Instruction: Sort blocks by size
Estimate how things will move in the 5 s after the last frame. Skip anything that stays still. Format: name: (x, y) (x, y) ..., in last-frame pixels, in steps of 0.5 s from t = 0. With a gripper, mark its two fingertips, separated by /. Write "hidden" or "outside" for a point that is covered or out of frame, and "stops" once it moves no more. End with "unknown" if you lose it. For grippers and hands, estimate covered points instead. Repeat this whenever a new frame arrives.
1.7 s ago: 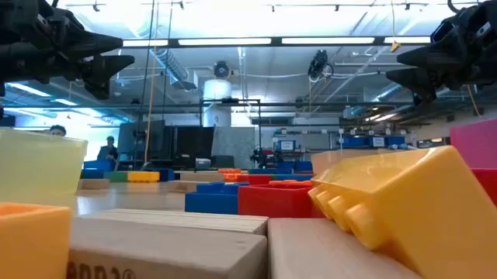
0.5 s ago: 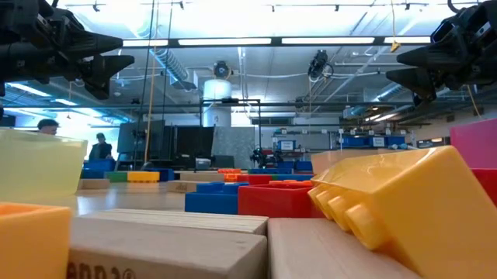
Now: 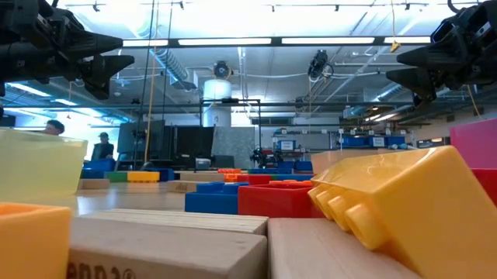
robot's left gripper: (133, 59)/(122, 43) (133, 59)/(122, 43) (135, 59)/(126, 44) (136, 58)/(131, 44) (136, 69)/(129, 56) (144, 82)/(136, 69) (152, 87)/(148, 78) (123, 111)/(132, 110) (123, 145)/(130, 143) (146, 144)/(146, 145) (145, 163)/(141, 165)

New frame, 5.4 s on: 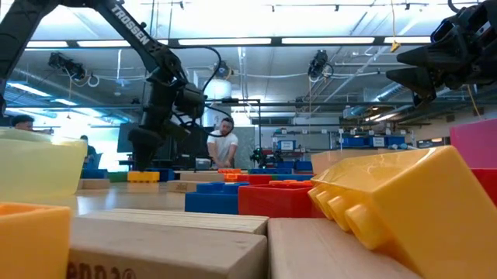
yellow toy brick: (144, 177) (144, 177) (144, 177) (143, 160) (142, 139) (123, 93) (64, 79) (2, 87) hidden hidden hidden
robot's left gripper: (146, 166)/(141, 171) (150, 169)/(145, 172) (146, 178)/(142, 181) (145, 178)/(142, 180) (142, 145)/(144, 145) (128, 94)/(132, 91) (63, 67)/(63, 60) outside outside outside (5, 130)/outside

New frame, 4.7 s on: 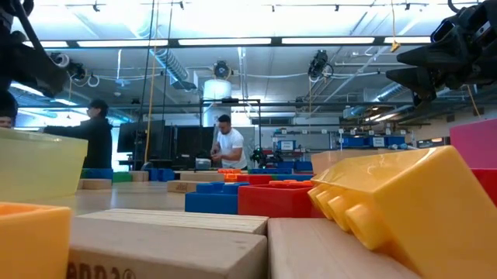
robot's left gripper: outside (39, 109)/(15, 85) (77, 102)/(66, 87) (101, 95)/(100, 81) (128, 86)/(134, 74) (133, 95)/(143, 85) (133, 98)/(143, 89) (134, 97)/(143, 88) (145, 87)/(156, 74) stops
robot's right gripper: (396, 61)/(385, 76) (396, 61)/(385, 76) (396, 61)/(385, 76) (396, 59)/(385, 73) (394, 49)/(384, 64) (383, 50)/(379, 64) (376, 34)/(378, 46) (355, 26)/(363, 34) (360, 38)/(370, 49) (384, 75)/(398, 84) (420, 114)/(439, 116)

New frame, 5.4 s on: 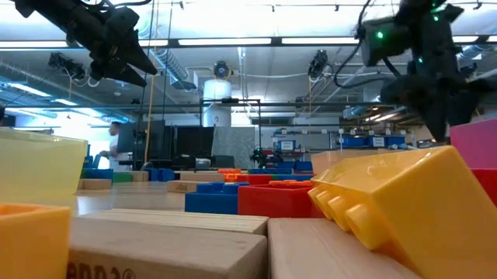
robot's right gripper: (444, 144)/(463, 143) (453, 173)/(476, 173) (452, 179)/(469, 180) (454, 180)/(468, 180) (447, 171)/(448, 171) (440, 178)/(462, 179) (448, 192)/(466, 193) (421, 149)/(433, 151) (358, 97)/(366, 100) (348, 146)/(356, 148) (343, 166)/(357, 167)

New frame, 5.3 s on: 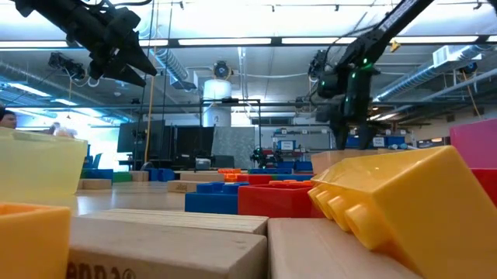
robot's left gripper: (146, 85)/(156, 75) (146, 85)/(156, 74) (145, 89)/(158, 77) (148, 100)/(162, 91) (158, 97)/(167, 89) (163, 95)/(164, 89) (181, 82)/(179, 75) (212, 85)/(210, 80) (203, 143)/(191, 146) (200, 171)/(179, 174) (199, 178)/(186, 179)
robot's right gripper: (340, 152)/(358, 155) (338, 97)/(353, 104) (341, 83)/(355, 91) (364, 69)/(379, 76) (398, 96)/(416, 102) (413, 100)/(434, 107) (428, 93)/(447, 102) (451, 83)/(467, 95) (455, 81)/(470, 93) (447, 80)/(464, 92) (440, 79)/(458, 91)

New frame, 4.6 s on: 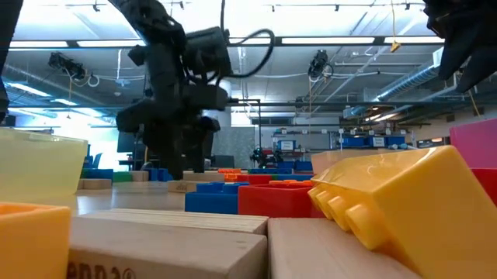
wooden block: (202, 178) (205, 179) (207, 179) (207, 179) (208, 174) (229, 122) (269, 41) (270, 26) (268, 29) (269, 34) (278, 45)
robot's left gripper: (199, 177)/(179, 180) (199, 178)/(186, 178) (205, 175)/(193, 173) (203, 187)/(192, 186) (198, 170)/(195, 169) (220, 118)/(219, 115) (263, 42)/(263, 35) (265, 29)/(265, 22) (262, 33)/(262, 26) (262, 39)/(261, 27) (260, 43)/(260, 27)
robot's right gripper: (445, 80)/(462, 92) (435, 77)/(453, 90) (428, 75)/(445, 88) (427, 74)/(444, 87) (422, 75)/(438, 88) (403, 65)/(419, 79) (338, 29)/(351, 50) (281, 2)/(291, 30) (263, 25)/(268, 38) (266, 30)/(268, 36) (289, 56)/(292, 60)

